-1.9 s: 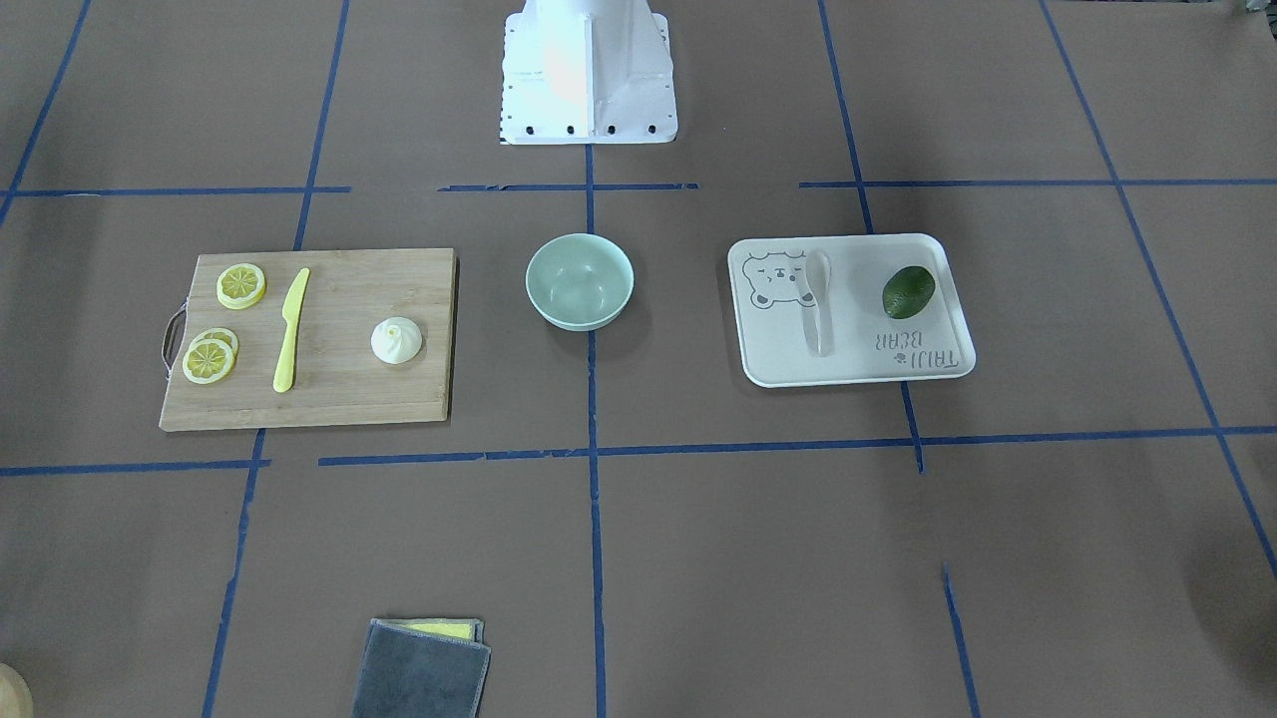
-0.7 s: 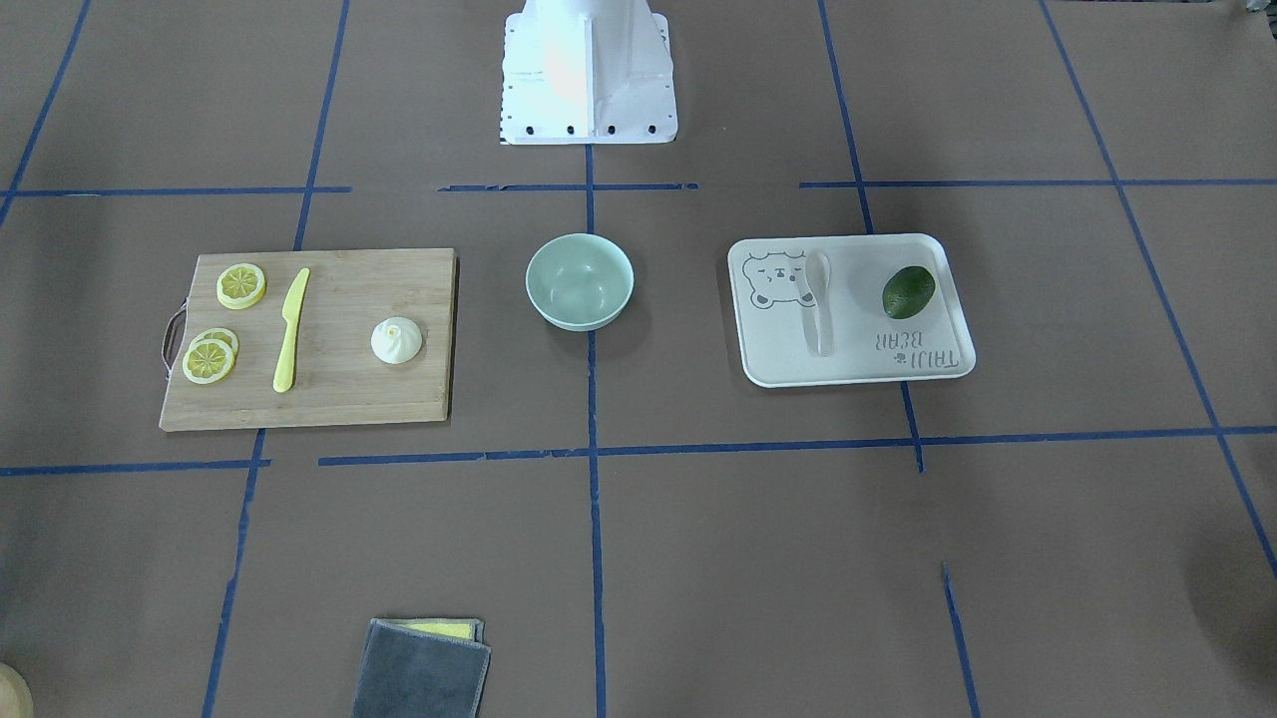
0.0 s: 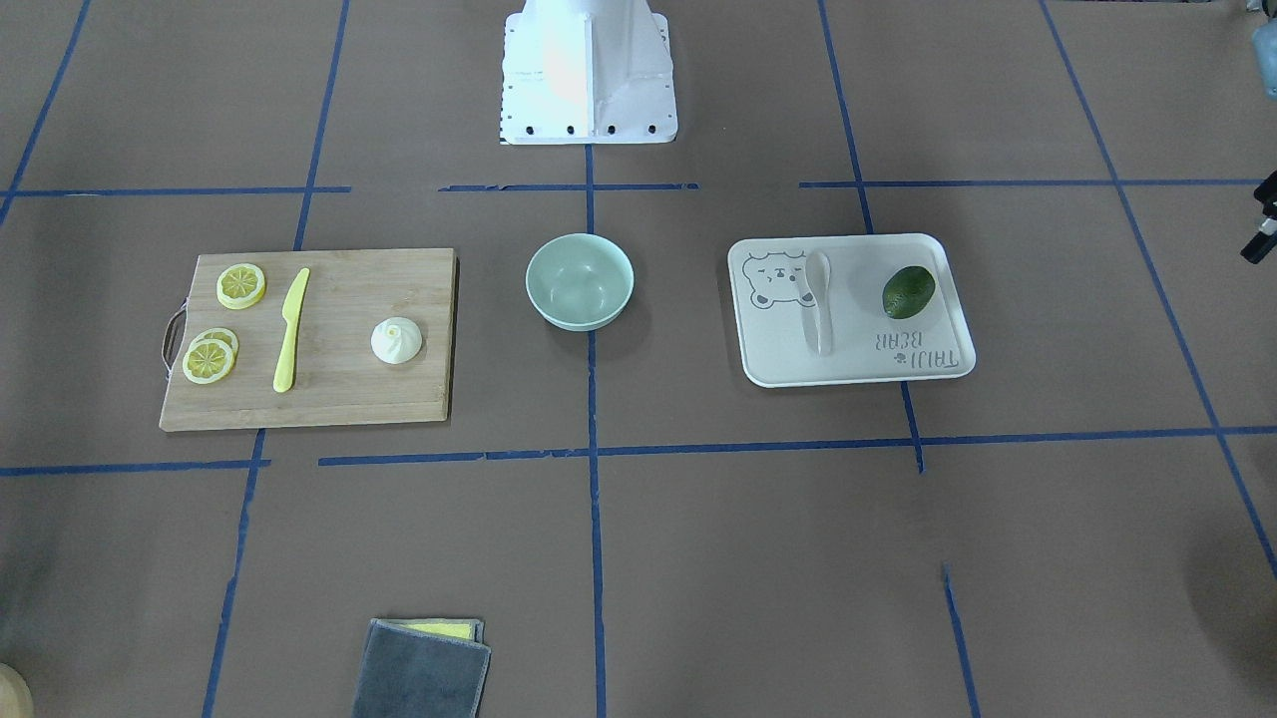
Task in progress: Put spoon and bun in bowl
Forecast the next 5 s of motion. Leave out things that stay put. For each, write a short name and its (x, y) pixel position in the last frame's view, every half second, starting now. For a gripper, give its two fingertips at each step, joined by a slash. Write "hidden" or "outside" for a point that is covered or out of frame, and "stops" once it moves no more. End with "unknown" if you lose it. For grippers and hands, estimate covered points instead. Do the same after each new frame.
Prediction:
white spoon: (818, 299) (818, 299) (818, 299) (818, 299) (818, 299) (818, 299) (814, 298) (795, 294) (758, 290) (685, 287) (611, 284)
robot's left gripper: outside/(1250, 263) (1158, 315)/(1075, 282) (996, 336)/(925, 320) (871, 337)/(815, 331) (851, 334)/(802, 330) (842, 330)/(799, 326) (829, 330)/(810, 329) (820, 325)/(808, 324) (747, 312)/(734, 315) (630, 296)/(619, 302) (616, 295)/(605, 301)

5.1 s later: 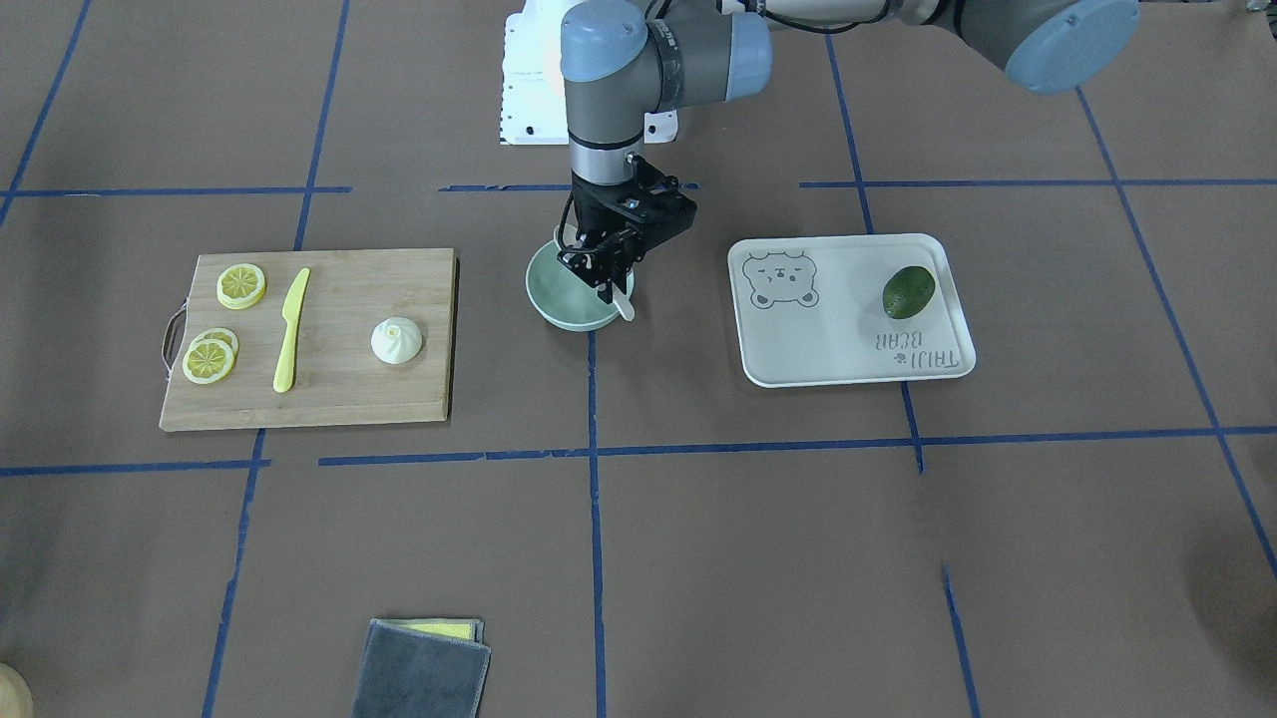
white bun: (397, 339) (397, 339) (397, 339) (397, 339) (397, 339) (397, 339) (397, 339) (397, 339) (398, 339) (411, 338) (424, 336)
robot's left gripper: (616, 295)/(606, 301) (638, 287)/(599, 306) (715, 276)/(643, 284) (976, 330)/(884, 312) outside/(1233, 292) outside outside stops
robot's right gripper: outside outside outside outside (24, 288)/outside (147, 292)/(51, 328) (341, 301)/(256, 325) (410, 299)/(332, 316) (409, 318)/(341, 331) (425, 323)/(369, 335) (408, 330)/(398, 332)

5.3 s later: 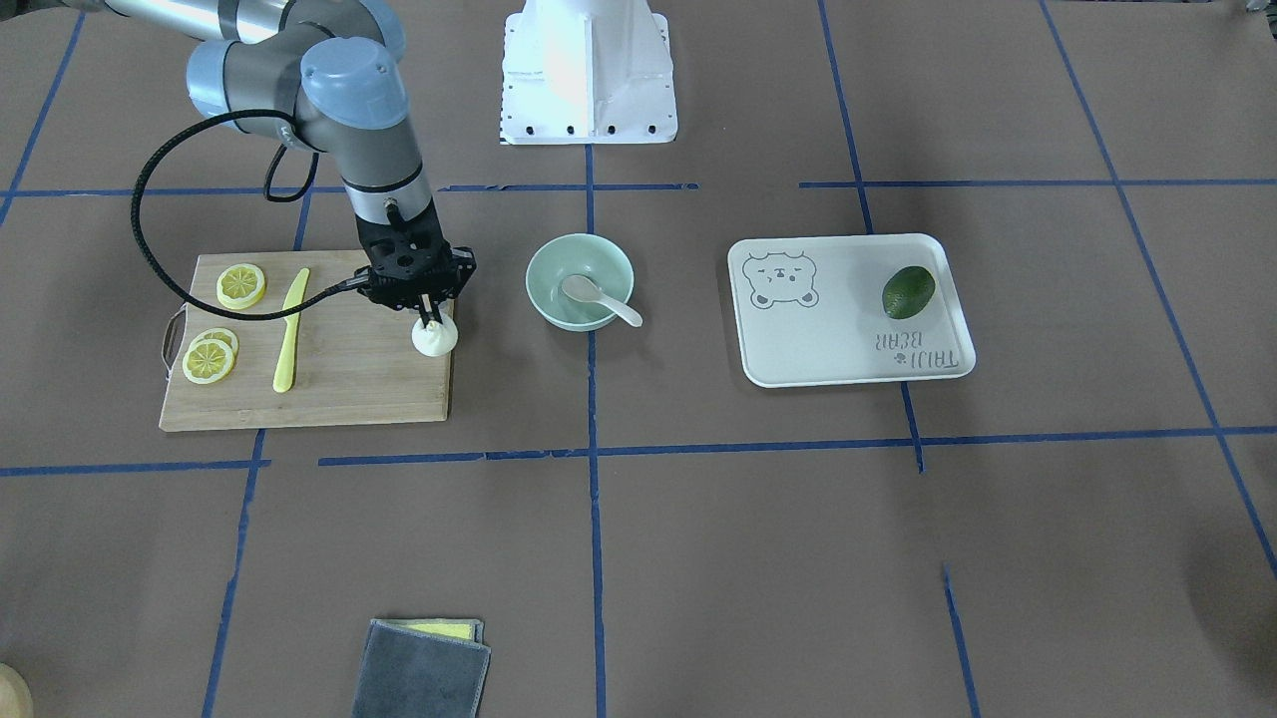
white bun: (433, 335) (473, 320) (512, 305) (552, 289) stops
robot's right gripper: (440, 324)/(433, 325) (546, 281)/(541, 282) (586, 274)/(569, 276) (569, 298)/(500, 311) (329, 377)/(235, 414) outside outside outside outside stops

